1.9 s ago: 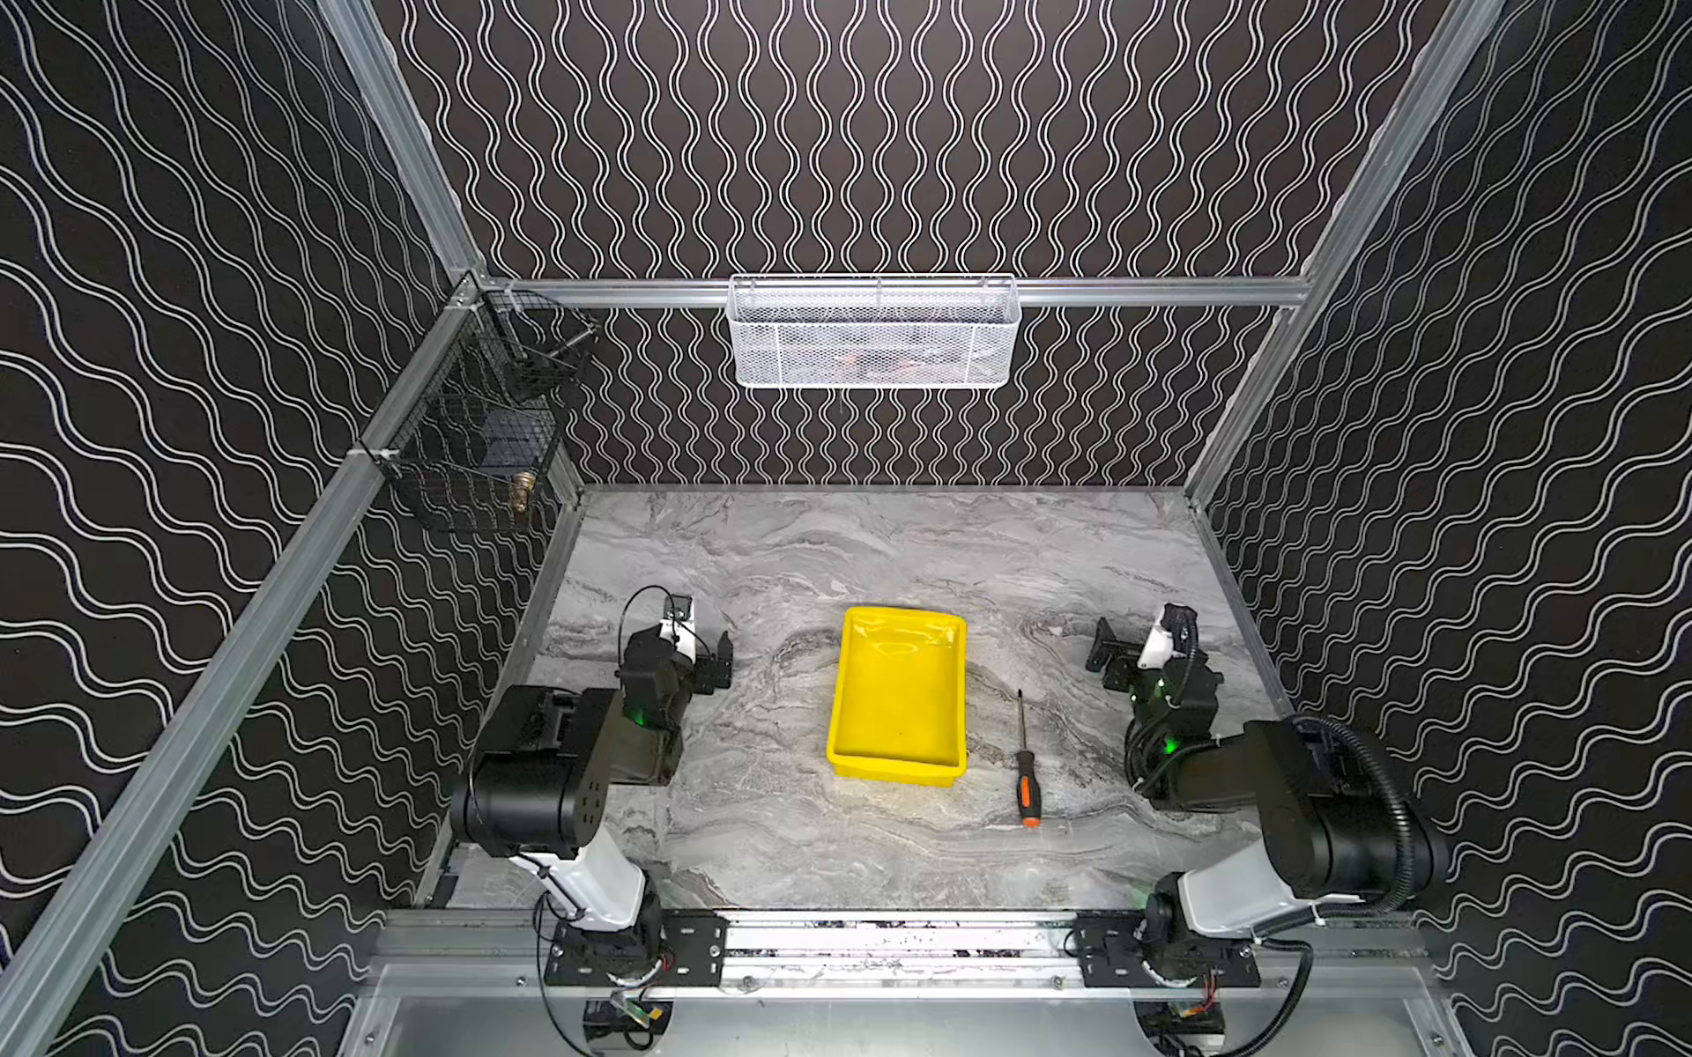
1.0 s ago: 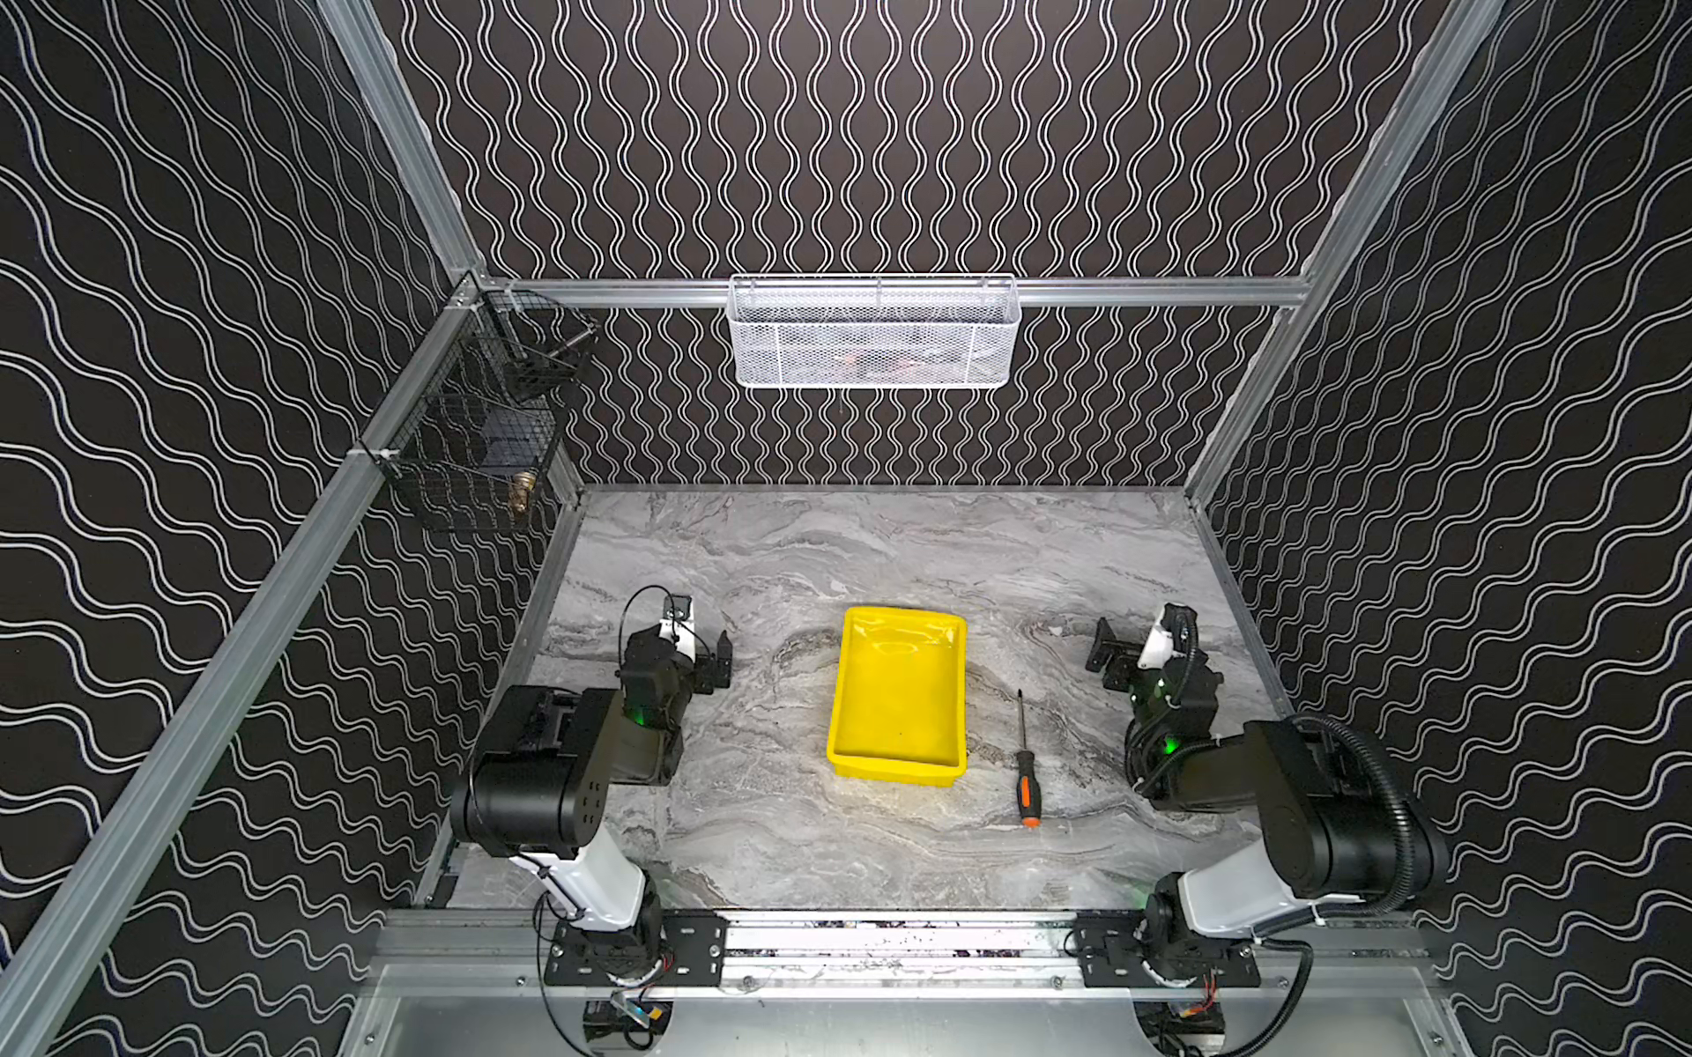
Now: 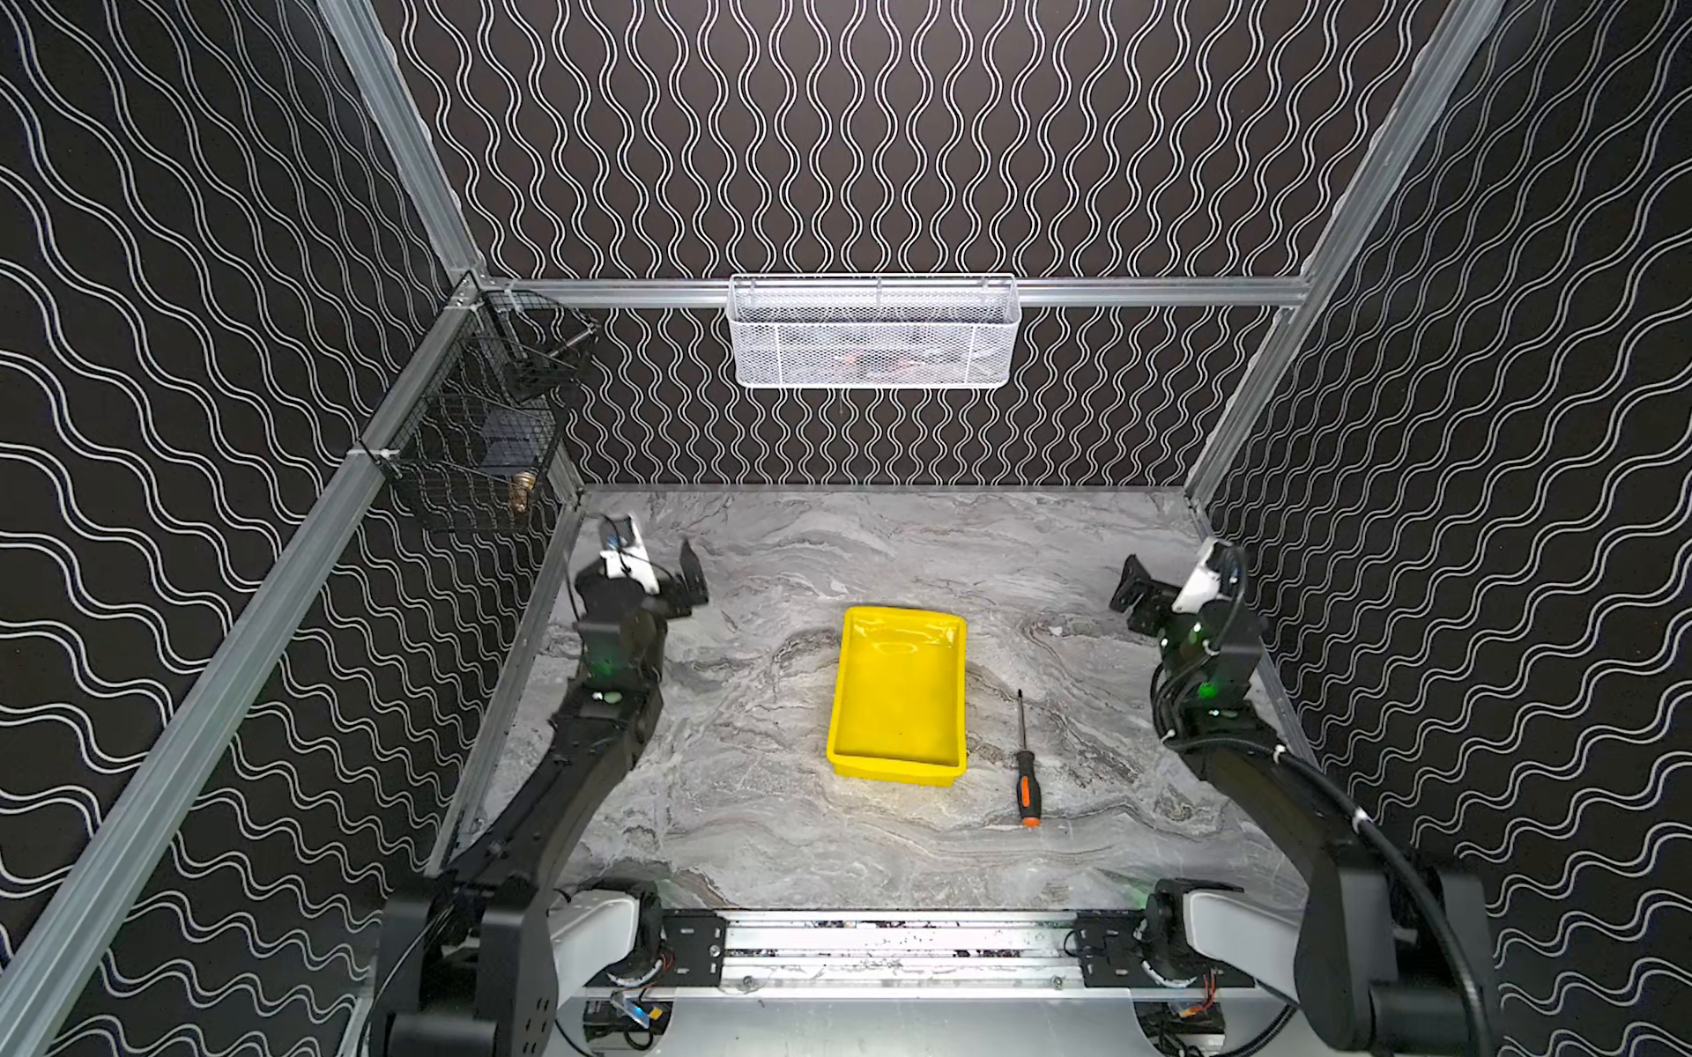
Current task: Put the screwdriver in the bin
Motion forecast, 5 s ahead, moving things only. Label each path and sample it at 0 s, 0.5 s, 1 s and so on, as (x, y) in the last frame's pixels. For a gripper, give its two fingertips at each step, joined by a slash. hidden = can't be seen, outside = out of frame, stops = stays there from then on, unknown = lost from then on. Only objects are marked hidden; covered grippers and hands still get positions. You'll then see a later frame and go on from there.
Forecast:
black and orange screwdriver: (1026, 764) (1026, 764) (1026, 764) (1026, 764) (1026, 764) (1028, 749) (1009, 682) (952, 668) (908, 692) (900, 702) (900, 707)
robot's left gripper: (612, 550)/(683, 538) (669, 551)/(734, 535) (703, 618)/(764, 610) (728, 617)/(785, 611) stops
robot's right gripper: (1128, 551)/(1193, 570) (1038, 607)/(1097, 622) (1021, 765)/(1068, 774) (1012, 785)/(1048, 789) (1010, 789)/(1032, 791) (1014, 775)/(1031, 777) (1006, 702)/(1024, 702) (929, 684)/(946, 680) (901, 720)/(917, 715) stops

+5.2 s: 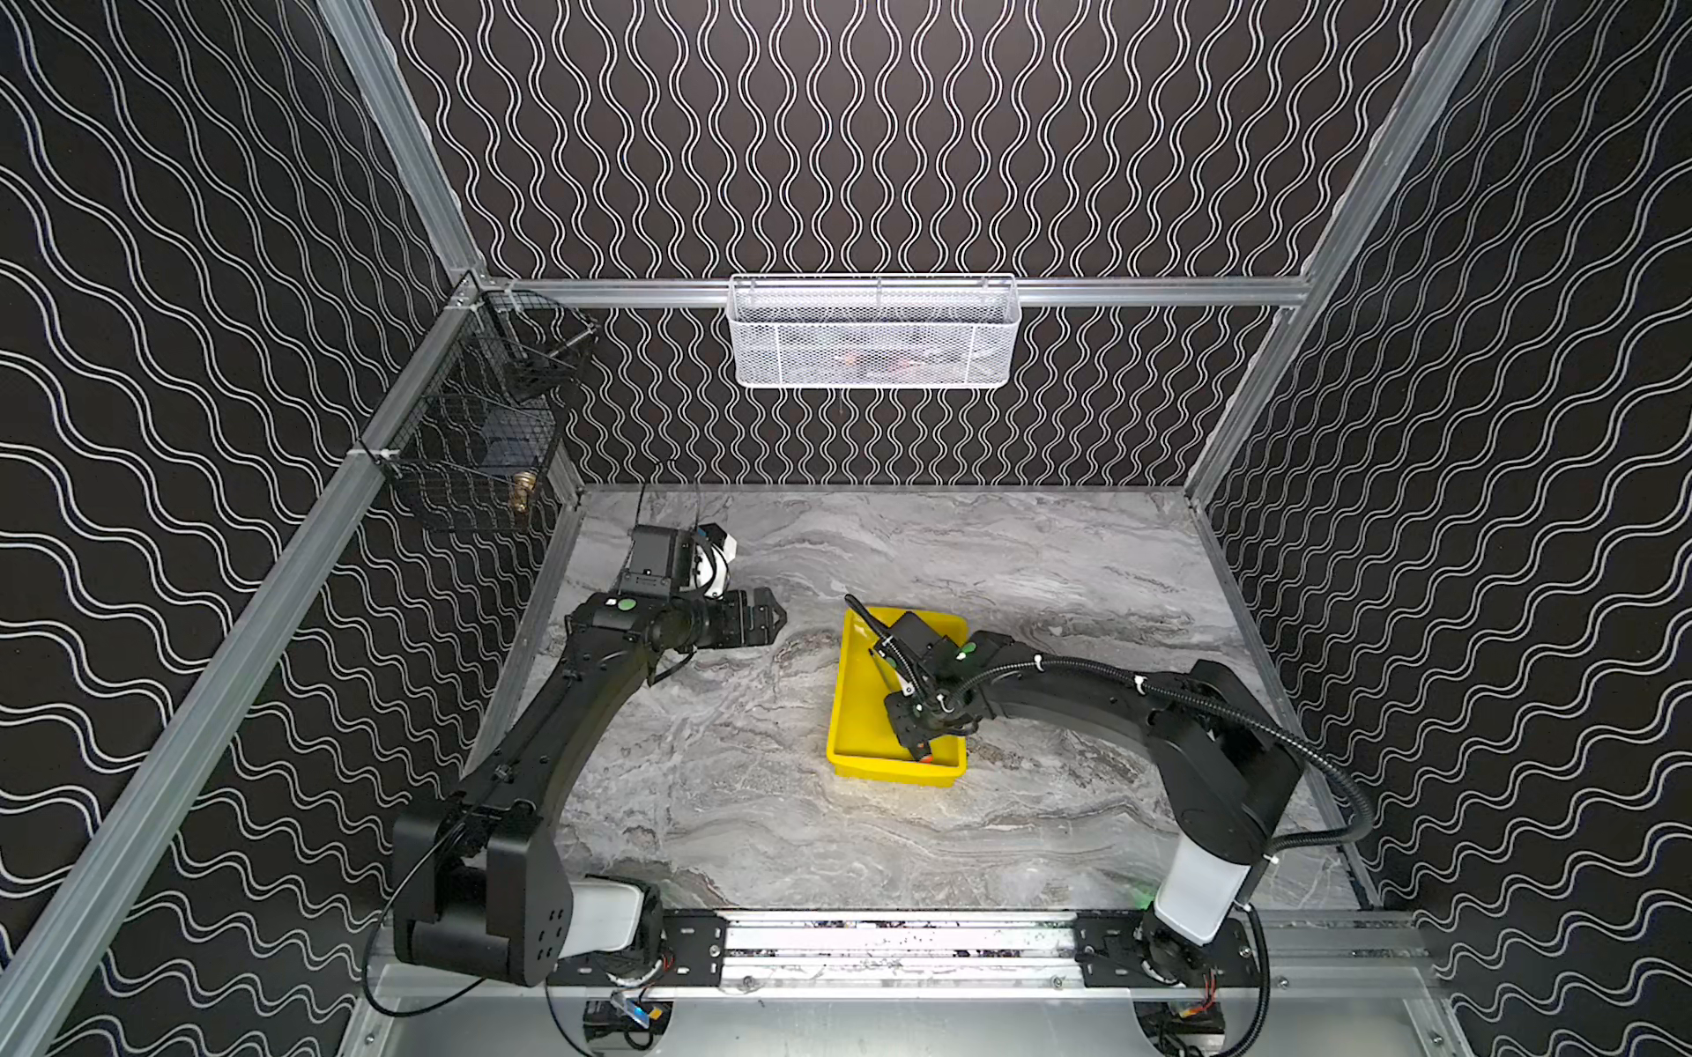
robot's left gripper: (728, 623)/(784, 616) (723, 620)/(780, 613) (694, 589)/(758, 587) (660, 581)/(724, 563) (671, 575)/(739, 577) (669, 608)/(735, 615) (661, 628)/(725, 634) (652, 634)/(714, 638) (664, 639)/(723, 645) (663, 628)/(723, 634) (679, 635)/(738, 648)
robot's right gripper: (893, 725)/(915, 717) (903, 664)/(929, 656) (1021, 564)/(1061, 566) (1094, 557)/(1158, 569) (1123, 556)/(1183, 582) (1106, 580)/(1161, 602) (1105, 607)/(1166, 619) (1097, 621)/(1159, 627) (1093, 629)/(1154, 634) (1090, 622)/(1150, 627) (1079, 627)/(1139, 626)

